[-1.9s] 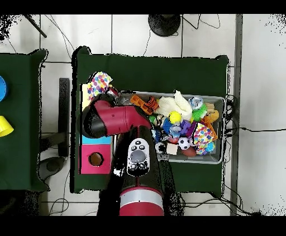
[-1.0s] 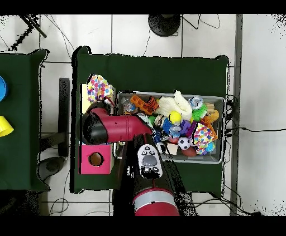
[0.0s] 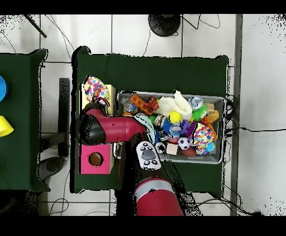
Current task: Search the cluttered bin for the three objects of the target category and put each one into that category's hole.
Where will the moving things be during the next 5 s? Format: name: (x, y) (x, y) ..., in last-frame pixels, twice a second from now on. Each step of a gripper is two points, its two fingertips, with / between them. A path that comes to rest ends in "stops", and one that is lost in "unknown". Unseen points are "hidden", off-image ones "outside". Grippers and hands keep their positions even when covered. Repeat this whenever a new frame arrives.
gripper: (96, 99)/(96, 99) (97, 99)/(97, 99) (98, 98)/(98, 98) (99, 97)/(99, 97) (99, 98)/(99, 98) (98, 98)/(98, 98) (96, 91)/(96, 91) (97, 91)/(97, 91) (97, 91)/(97, 91) (97, 92)/(97, 91) (96, 93)/(97, 91)

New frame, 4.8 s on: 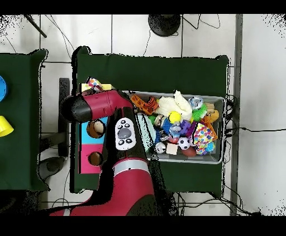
polka-dot cloth: (94, 89) (94, 89) (94, 89) (94, 89) (94, 90) (94, 90) (95, 91) (95, 91) (95, 92) (94, 97) (93, 99)
gripper: (96, 93)/(97, 91) (97, 92)/(97, 92) (97, 92)/(97, 92) (97, 92)/(97, 92) (97, 92)/(97, 92) (100, 97)/(100, 97) (100, 100)/(100, 100) (100, 100)/(100, 100) (99, 102)/(99, 102) (99, 104)/(99, 104) (100, 109)/(100, 109)

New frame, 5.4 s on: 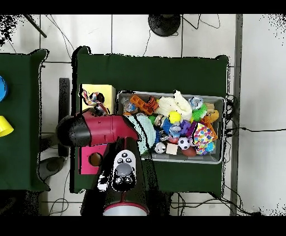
gripper: (100, 109)/(100, 109) (100, 113)/(100, 113) (104, 127)/(104, 127) (96, 129)/(96, 129) (87, 115)/(87, 115) (82, 94)/(82, 94) (84, 86)/(84, 86) (94, 87)/(94, 87) (106, 88)/(106, 88) stops

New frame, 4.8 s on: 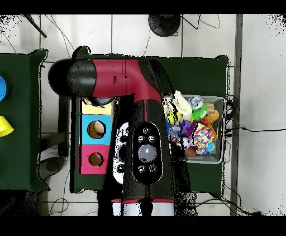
polka-dot cloth: (92, 99) (92, 99) (92, 99) (92, 99) (92, 100) (88, 107) (84, 115) stops
gripper: (108, 90)/(108, 90) (103, 91)/(103, 91) (98, 92)/(98, 92) (95, 93)/(95, 93) (98, 97)/(98, 97) (100, 103)/(100, 103) (100, 108)/(100, 108) (97, 110)/(97, 110) (93, 104)/(93, 104) (93, 98)/(93, 98) (94, 101)/(94, 101)

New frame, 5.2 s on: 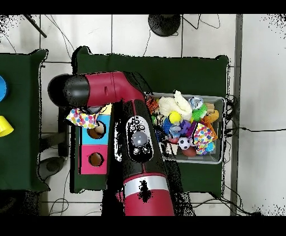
polka-dot cloth: (84, 116) (84, 115) (88, 108) (91, 107) (91, 107) hidden hidden hidden hidden hidden hidden
gripper: (95, 101)/(95, 101) (96, 100)/(96, 100) (97, 99)/(97, 99) (97, 100)/(97, 100) (97, 101)/(97, 101) (93, 102)/(93, 102) (89, 100)/(89, 100) (89, 103)/(89, 103) (93, 107)/(93, 107) (94, 108)/(94, 108) (95, 109)/(95, 109)

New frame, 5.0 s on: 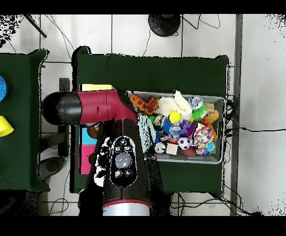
polka-dot cloth: hidden hidden (91, 111) (91, 112) (90, 113) (90, 113) (90, 113) (89, 113) (88, 114) (88, 116) (87, 117)
gripper: (95, 109)/(95, 109) (97, 112)/(97, 112) (99, 116)/(99, 116) (91, 114)/(91, 114) (84, 109)/(84, 109) (86, 109)/(86, 109) (89, 109)/(89, 109) (92, 110)/(92, 110) (94, 112)/(94, 112) (96, 116)/(96, 116) (95, 113)/(95, 113)

